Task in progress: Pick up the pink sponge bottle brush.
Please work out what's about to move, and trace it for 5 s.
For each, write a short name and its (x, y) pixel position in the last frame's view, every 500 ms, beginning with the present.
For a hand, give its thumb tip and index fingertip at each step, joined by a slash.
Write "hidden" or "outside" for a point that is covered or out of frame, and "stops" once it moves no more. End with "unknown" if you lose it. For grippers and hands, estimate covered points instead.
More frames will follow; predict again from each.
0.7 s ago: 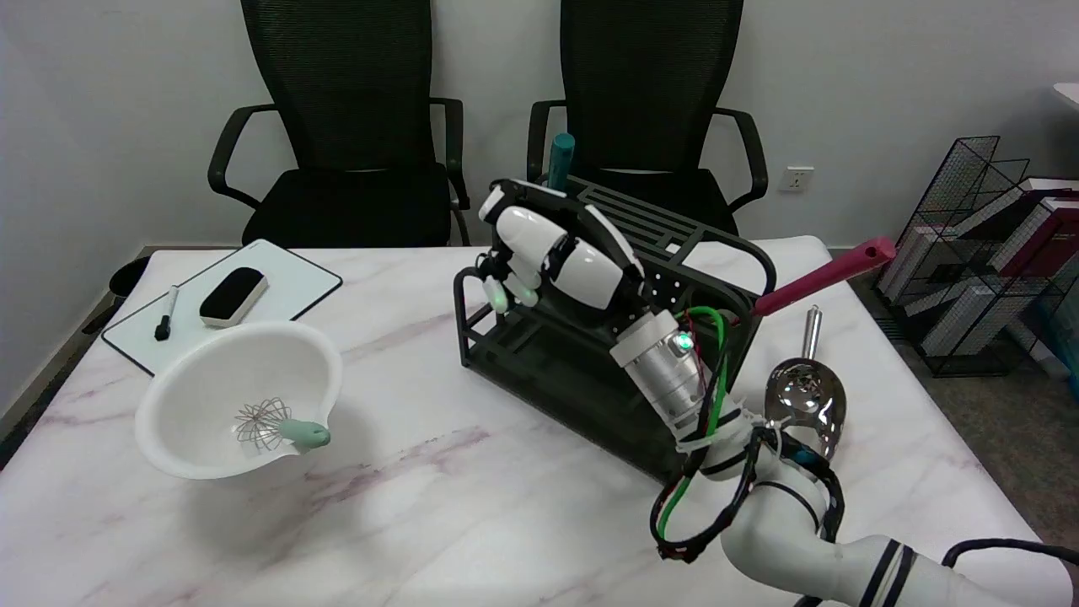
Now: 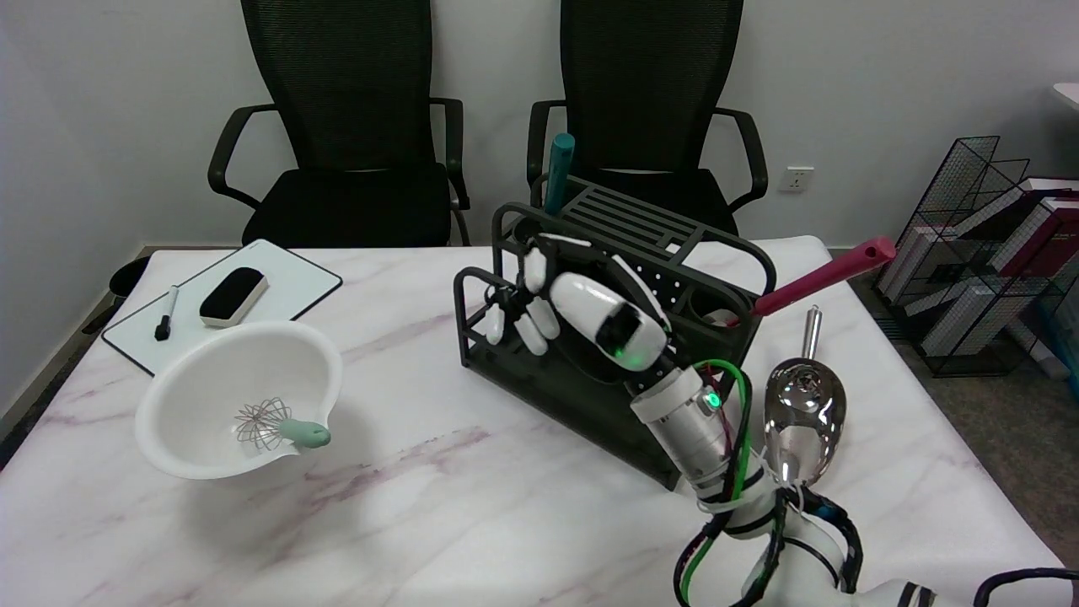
five-fingered robot hand: (555, 285)/(533, 277) (680, 345)/(654, 310) (796, 385)/(763, 339) (875, 382)/(835, 345) (874, 354)/(862, 298) (874, 326)/(889, 251) (863, 302)/(894, 211) (841, 287)/(868, 186) (826, 271)/(842, 176) (814, 255)/(811, 177) (807, 235)/(794, 204)

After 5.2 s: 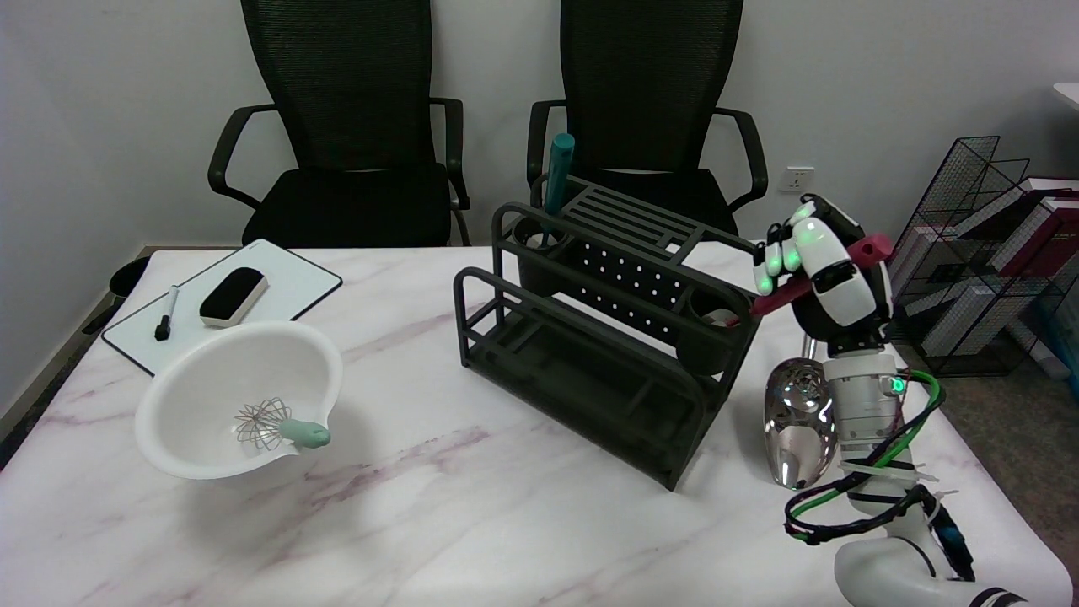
pink sponge bottle brush: (801, 288) (799, 285) (789, 278) (770, 263) (759, 248) (761, 239) (772, 234) (787, 211) (813, 152) (764, 164) (715, 177)
five-fingered robot hand: (806, 226)/(796, 216) (816, 209)/(797, 246) (803, 197)/(787, 236) (771, 174)/(764, 226) (754, 156)/(753, 215) (752, 145)/(756, 204) (764, 140)/(771, 202) (786, 105)/(791, 175) (828, 29)/(823, 118) (787, 33)/(781, 133) (747, 37)/(738, 148)

